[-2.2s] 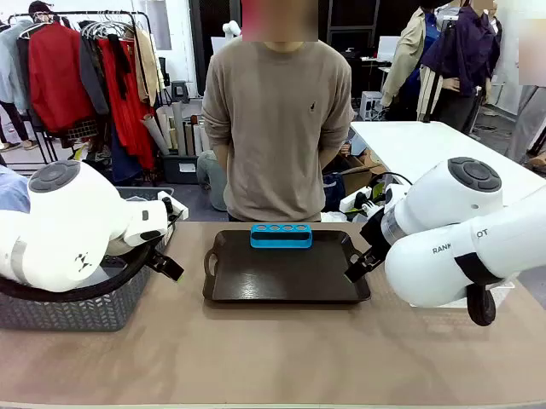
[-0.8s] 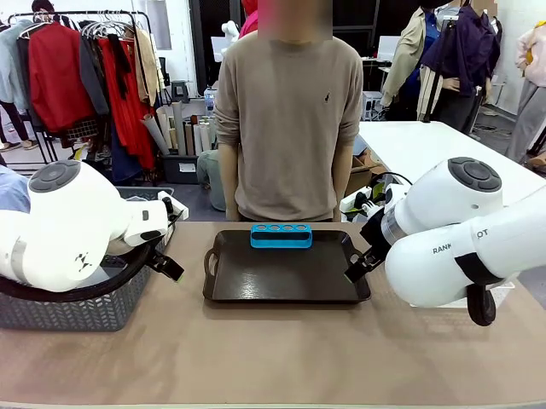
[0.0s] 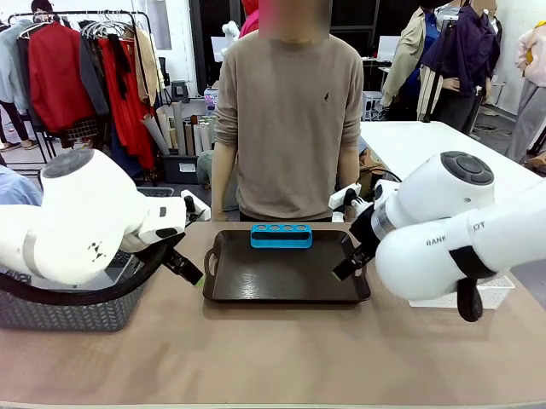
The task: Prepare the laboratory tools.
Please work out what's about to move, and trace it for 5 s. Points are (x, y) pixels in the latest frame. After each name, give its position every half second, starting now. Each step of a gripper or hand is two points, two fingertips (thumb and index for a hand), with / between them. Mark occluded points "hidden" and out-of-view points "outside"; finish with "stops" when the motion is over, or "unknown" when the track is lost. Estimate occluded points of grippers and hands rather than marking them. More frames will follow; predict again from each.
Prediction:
human hand on the right: (345, 230)/(350, 242) (337, 231)/(341, 243) (332, 232)/(336, 244) (333, 232)/(336, 244) (334, 233)/(337, 245) (336, 233)/(339, 245) (338, 232)/(341, 244) (341, 228)/(346, 240) (372, 215)/(382, 222) (424, 224)/(438, 227) (439, 245)/(455, 249)
robot's left gripper: (198, 284)/(173, 264) (198, 252)/(177, 234) (184, 223)/(169, 206) (186, 227)/(170, 210) (164, 169)/(150, 155) (141, 121)/(127, 105) (113, 100)/(97, 84) (107, 98)/(90, 83) stops
robot's right gripper: (356, 251)/(330, 269) (348, 219)/(324, 234) (381, 194)/(360, 204) (373, 197)/(352, 207) (384, 139)/(366, 145) (416, 107)/(401, 112) (436, 85)/(422, 89) (440, 69)/(426, 74) (440, 74)/(426, 79) stops

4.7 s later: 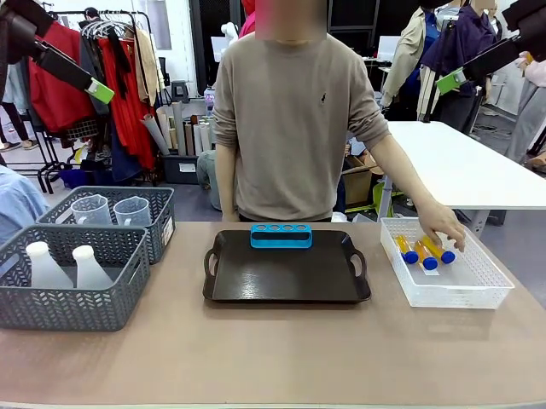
blue-capped test tube of yellow liquid: (438, 249) (443, 241) (366, 166) (305, 88) (282, 27) (280, 7) hidden (300, 120) (302, 154) (305, 211) (304, 226)
human hand on the right: (439, 245)/(456, 248) (438, 245)/(454, 251) (368, 160)/(374, 154) (310, 77)/(311, 60) (288, 29)/(288, 7) outside outside (304, 107)/(299, 92) (306, 144)/(302, 131) (311, 205)/(305, 197) (307, 216)/(302, 213)
robot's left gripper: (108, 98)/(91, 83) (108, 98)/(91, 83) (98, 102)/(78, 86) (104, 143)/(80, 127) (111, 155)/(86, 138) (105, 166)/(79, 149) (123, 202)/(93, 189) (135, 213)/(103, 208) (142, 218)/(110, 215) (142, 218)/(111, 215) (142, 221)/(111, 220)

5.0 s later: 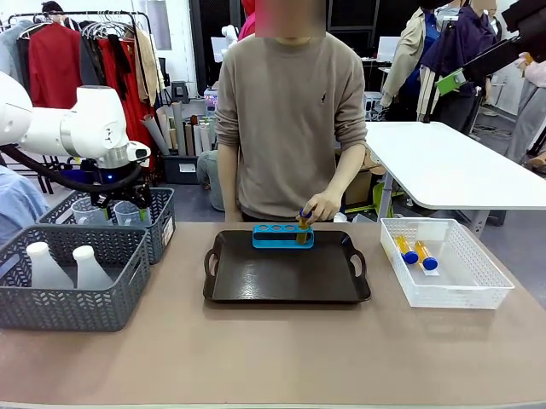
blue-capped test tube of orange liquid: (425, 255) (425, 255) (425, 255) (425, 255) (425, 255) (425, 255) (421, 221) (335, 137) (285, 28) (284, 20) (282, 11)
clear plastic measuring cup: (133, 220) (133, 222) (136, 215) (129, 195) (122, 175) (114, 139) (109, 124) (112, 129) (145, 96) (154, 93) (163, 90)
human hand on the right: (307, 216)/(302, 213) (324, 193)/(335, 200) (336, 185)/(346, 193) (378, 212)/(392, 219) (419, 239)/(438, 245) (421, 254)/(436, 260) (415, 222)/(433, 219) (338, 133)/(345, 121) (288, 20)/(294, 3) outside outside
robot's left gripper: (142, 221)/(111, 220) (143, 225)/(117, 225) (134, 225)/(124, 225) (130, 222)/(125, 222) (116, 186)/(110, 185) (98, 146)/(94, 144) (86, 126)/(83, 124) (92, 131)/(88, 129) (116, 97)/(114, 95) (122, 77)/(121, 74) (124, 79)/(123, 77)

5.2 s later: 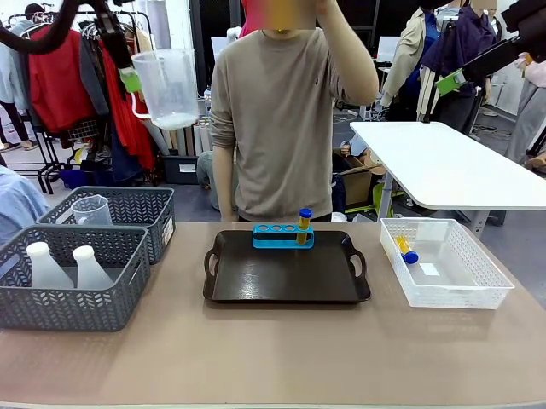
blue-capped test tube of orange liquid: (282, 8) (282, 104) (286, 201) (288, 217) (290, 226) stops
blue-capped test tube of yellow liquid: (406, 249) (406, 249) (406, 249) (406, 249) (406, 249) (406, 249) (406, 249) (406, 249) (409, 248) (412, 247) (407, 226)
clear plastic measuring cup: (166, 89) (200, 126) (171, 115) (173, 117) (204, 136) (281, 180) (304, 200) (305, 205) (313, 224) (321, 242) (324, 250)
human hand on the right: outside (286, 95)/(284, 72) (290, 195)/(282, 187) (288, 202)/(289, 204) (299, 203)/(305, 210) (327, 196)/(337, 200) (349, 191)/(358, 197) (408, 237)/(424, 238) (409, 240)/(424, 242) (410, 243)/(425, 246) (404, 222)/(419, 224)
robot's left gripper: (136, 91)/(135, 89) (168, 125)/(168, 123) (141, 113)/(141, 112) (137, 113)/(138, 112) (174, 135)/(174, 133) (251, 176)/(251, 174) (279, 199)/(280, 196) (281, 205)/(281, 202) (302, 236)/(302, 233) (306, 247)/(306, 244) (304, 253)/(304, 246)

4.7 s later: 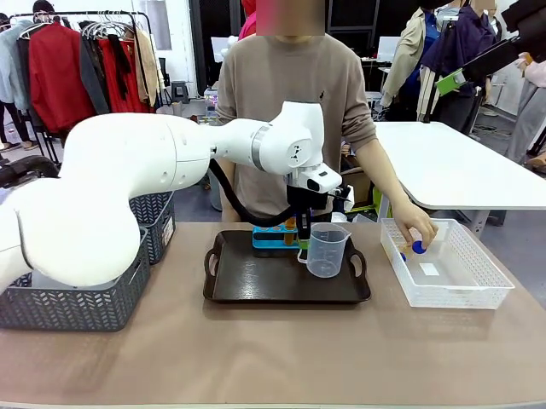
blue-capped test tube of yellow liquid: (413, 246) (403, 213) (382, 173) (321, 102) (292, 32) hidden hidden hidden (283, 75) (274, 195) (277, 226)
human hand on the right: (410, 244)/(425, 247) (400, 207)/(414, 208) (380, 164)/(392, 160) (324, 93)/(328, 79) outside outside outside outside (287, 61)/(282, 42) (278, 184)/(270, 177) (281, 210)/(272, 207)
robot's left gripper: (305, 250)/(305, 247) (304, 251)/(304, 241) (305, 235)/(303, 217) (286, 193)/(281, 175) (247, 152)/(227, 137) (193, 152)/(163, 139) (200, 153)/(172, 140) (160, 161)/(125, 149) (118, 201)/(76, 194) (107, 242)/(62, 243) (111, 245)/(67, 246)

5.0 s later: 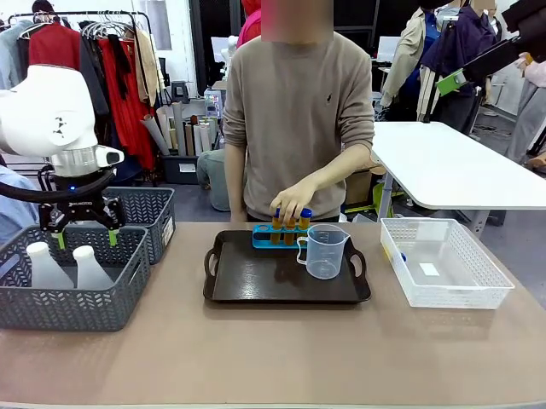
blue-capped test tube of yellow liquid: (394, 252) (394, 252) (394, 252) (394, 252) (394, 249) (392, 230) (389, 212) (334, 161) (295, 89) (281, 10) hidden
white conical flask: (93, 276) (93, 276) (93, 276) (93, 276) (92, 275) (88, 268) (84, 261) (59, 213) (44, 158) (44, 134) (47, 133)
human hand on the right: (281, 210)/(272, 207) (290, 187)/(292, 188) (305, 171)/(315, 175) (349, 199)/(359, 205) (396, 242)/(408, 250) (392, 224)/(405, 230) (389, 206)/(402, 210) (337, 157)/(341, 150) (299, 83)/(296, 65) (290, 7)/(285, 0) outside
robot's left gripper: (111, 245)/(67, 246) (111, 246)/(68, 246) (105, 251)/(64, 254) (109, 253)/(68, 257) (104, 258)/(74, 261) (94, 264)/(75, 266) (89, 255)/(70, 257) (65, 193)/(43, 194) (44, 132)/(21, 131) (46, 110)/(23, 109) (48, 113)/(26, 113)

